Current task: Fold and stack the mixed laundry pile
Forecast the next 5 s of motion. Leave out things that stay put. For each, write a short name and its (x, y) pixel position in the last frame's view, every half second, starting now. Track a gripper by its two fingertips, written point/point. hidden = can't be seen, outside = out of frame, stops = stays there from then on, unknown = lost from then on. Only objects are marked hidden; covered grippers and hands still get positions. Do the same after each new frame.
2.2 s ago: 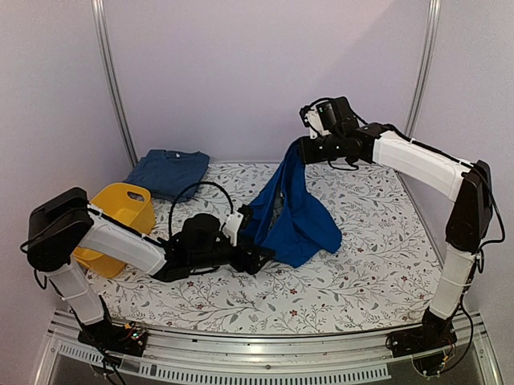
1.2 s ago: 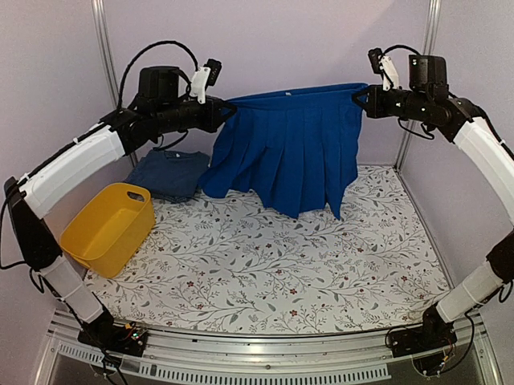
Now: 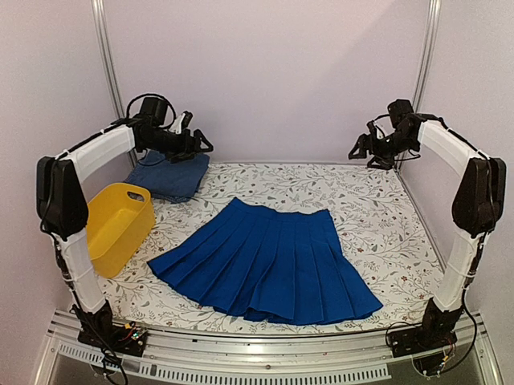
blue pleated skirt: (269, 265) (270, 263) (271, 261) (270, 253) (269, 251) (275, 250) (267, 237) (263, 233) (263, 233) (265, 232) (270, 229)
robot's left gripper: (195, 156)/(213, 149) (212, 217)/(233, 213) (238, 228)/(248, 226) (257, 193)/(271, 191) (222, 208)/(249, 206) (227, 240)/(255, 242) (244, 197)/(269, 201) (202, 219)/(229, 212) (182, 293)/(206, 276) (207, 279)/(212, 275) (203, 275)/(203, 275)
robot's right gripper: (348, 157)/(366, 165) (312, 209)/(322, 213) (319, 231)/(326, 235) (315, 261)/(324, 266) (302, 209)/(312, 212) (309, 235)/(319, 236) (297, 274)/(306, 276) (326, 262)/(339, 268) (330, 276)/(342, 283) (325, 273)/(326, 273) (338, 275)/(339, 276)

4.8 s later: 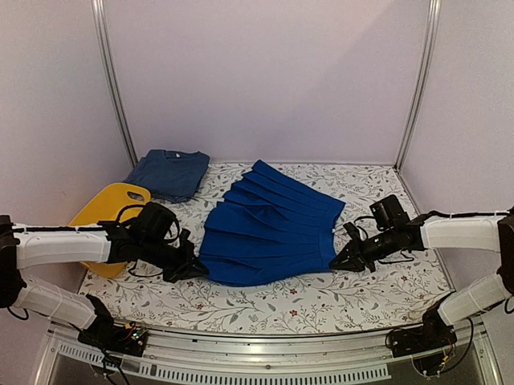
blue pleated skirt: (267, 230) (274, 227) (281, 224) (287, 221) (288, 221) (284, 224) (274, 234) (267, 239) stops
robot's left gripper: (208, 273)/(208, 273) (215, 221)/(215, 220) (259, 158)/(259, 158) (252, 184)/(269, 171) (241, 196)/(264, 188) (247, 239)/(270, 231) (225, 213)/(243, 205) (197, 211)/(221, 202) (219, 226)/(245, 227) (283, 268)/(304, 278) (290, 275)/(290, 275)
robot's right gripper: (331, 267)/(332, 267) (344, 261)/(344, 262) (355, 220)/(356, 221) (356, 214)/(359, 224) (335, 165)/(344, 173) (325, 210)/(333, 215) (297, 264)/(305, 270) (300, 224)/(308, 233) (292, 229)/(302, 238) (295, 228)/(303, 235) (298, 229)/(300, 231)

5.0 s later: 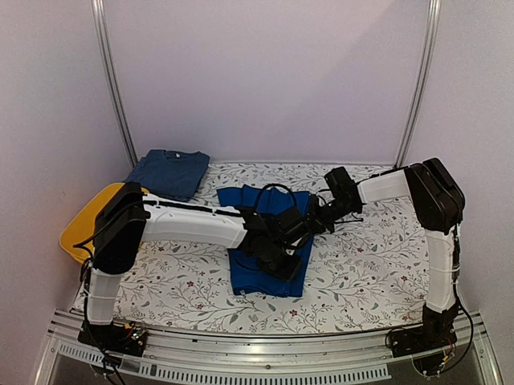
blue pleated skirt: (267, 239) (274, 237) (279, 237) (279, 237) (279, 237) (279, 237) (286, 251) (289, 266) (283, 270) stops
robot's left gripper: (288, 274)/(291, 276) (306, 260)/(306, 260) (309, 269)/(324, 277) (261, 242)/(285, 270) (268, 268)/(281, 301) (280, 275)/(282, 281) (282, 281)/(283, 283) (285, 286)/(285, 287) (279, 268)/(280, 269) (277, 251)/(277, 252) (271, 235)/(276, 245)
robot's right gripper: (297, 229)/(300, 231) (306, 213)/(306, 213) (313, 225)/(315, 226) (313, 190)/(323, 196) (288, 211)/(295, 215) (284, 220)/(290, 223) (285, 226)/(291, 228) (266, 280)/(269, 281) (259, 254)/(264, 256) (275, 232)/(282, 234) (278, 234)/(285, 239)

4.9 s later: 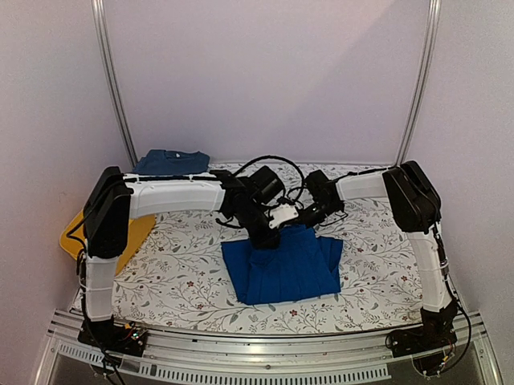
blue pleated skirt: (283, 267) (283, 267) (283, 267) (280, 241) (279, 240) (279, 240) (284, 237) (285, 232) (282, 227) (260, 202) (232, 173)
robot's left gripper: (273, 240)/(276, 247) (247, 207)/(264, 217) (263, 257)/(273, 256) (252, 228)/(265, 223) (211, 251)/(231, 238) (232, 252)/(251, 238) (253, 245)/(268, 232) (267, 239)/(278, 229) (268, 229)/(270, 228) (237, 194)/(240, 194) (221, 157)/(223, 159)
robot's right gripper: (277, 237)/(283, 241) (321, 178)/(330, 185) (299, 253)/(306, 261) (297, 226)/(303, 234) (310, 221)/(321, 228) (325, 238)/(340, 249) (307, 237)/(317, 245) (293, 238)/(301, 245) (290, 229)/(302, 240) (310, 215)/(324, 230) (313, 226)/(329, 240)

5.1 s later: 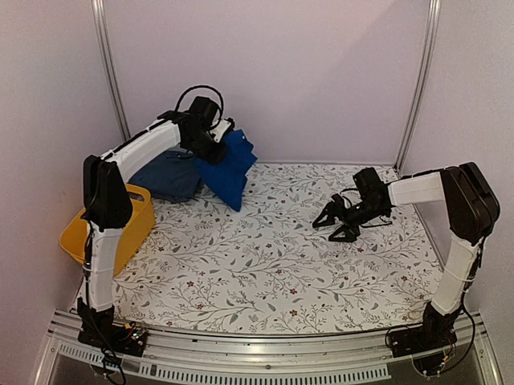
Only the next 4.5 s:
blue pleated skirt: (226, 168) (209, 165) (194, 158) (182, 163) (178, 168) stops
robot's left gripper: (217, 157)/(220, 158) (198, 154)/(201, 155) (179, 147)/(182, 148) (160, 153)/(162, 153) (135, 166)/(156, 163) (116, 147)/(138, 141) (151, 163)/(167, 158) (143, 163)/(165, 157) (139, 103)/(162, 97) (176, 207)/(200, 205)
robot's right gripper: (313, 226)/(329, 239) (313, 226)/(329, 239) (312, 220)/(328, 234) (309, 218)/(326, 231) (311, 219)/(328, 232) (312, 219)/(328, 232) (312, 219)/(328, 232) (320, 212)/(335, 226) (329, 162)/(346, 173) (344, 206)/(359, 214)

